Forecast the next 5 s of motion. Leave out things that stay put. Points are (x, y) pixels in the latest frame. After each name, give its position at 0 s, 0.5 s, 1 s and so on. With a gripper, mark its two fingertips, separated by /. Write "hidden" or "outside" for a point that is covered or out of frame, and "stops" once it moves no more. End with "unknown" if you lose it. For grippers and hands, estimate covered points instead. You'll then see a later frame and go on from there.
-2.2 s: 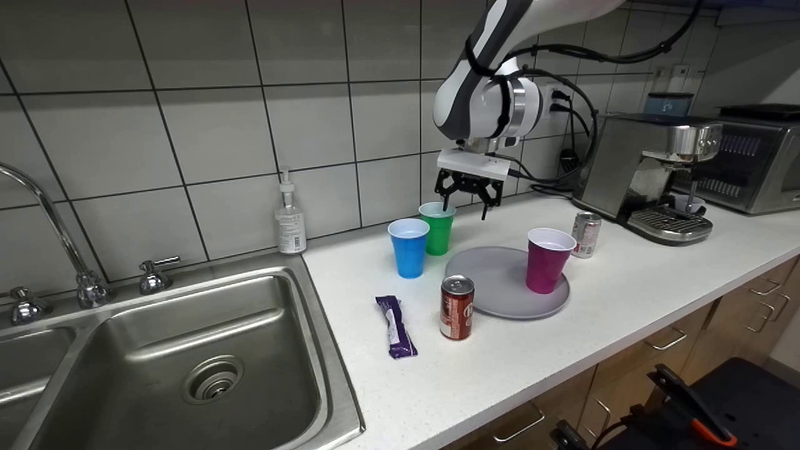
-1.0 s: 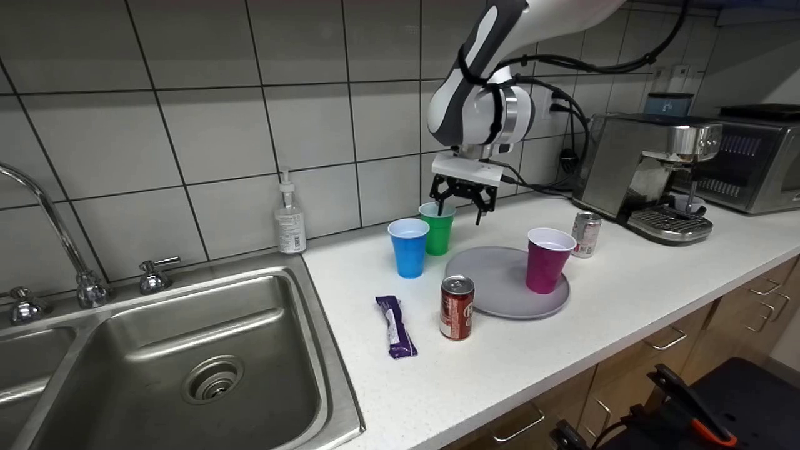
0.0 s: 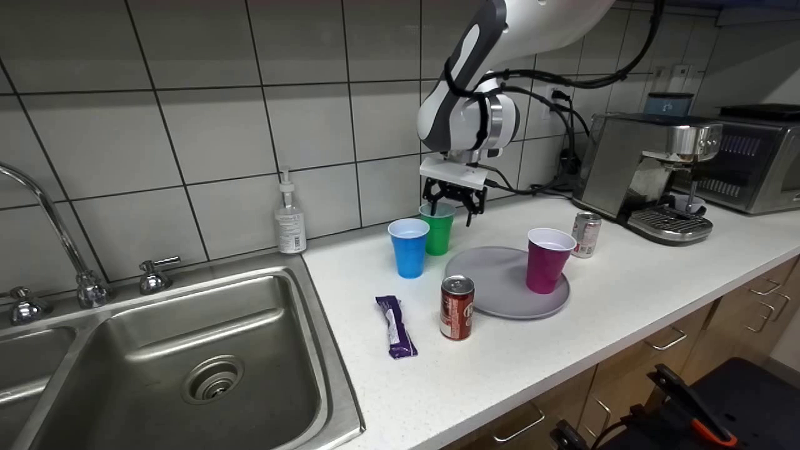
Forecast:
green plastic cup: (436, 228) (436, 228) (435, 228) (438, 222) (441, 211) (446, 208) (455, 217) (464, 227) (469, 234) (472, 238) (473, 240)
gripper: (467, 225)/(434, 217) (460, 227)/(438, 222) (451, 227)/(449, 227) (453, 222)/(453, 222) (457, 209)/(457, 209) (461, 207)/(460, 207) (468, 213)/(468, 213) (482, 224)/(481, 224) (486, 231)/(486, 231) (490, 237)/(489, 237) (490, 238)/(489, 237)

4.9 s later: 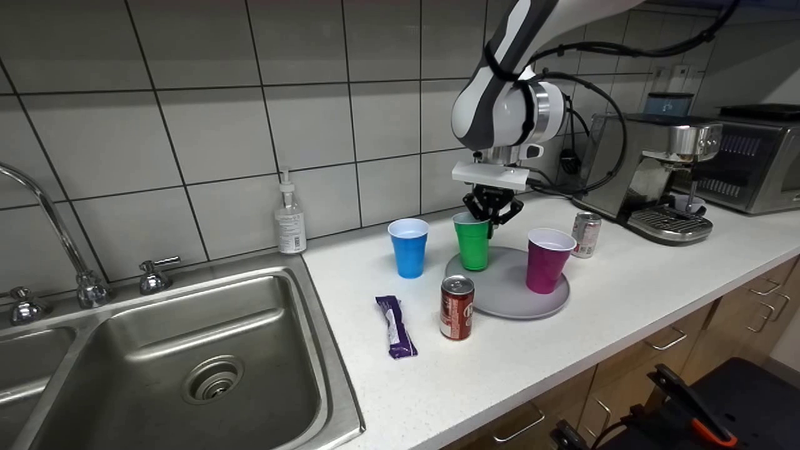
gripper: (489, 237)/(489, 237) (499, 239)/(482, 236) (509, 231)/(472, 224) (504, 219)/(465, 212) (489, 217)/(450, 209) (466, 215)/(428, 206) (453, 228)/(414, 221) (446, 240)/(409, 232) (438, 247)/(413, 241) (426, 248)/(422, 247) (421, 247)/(420, 246)

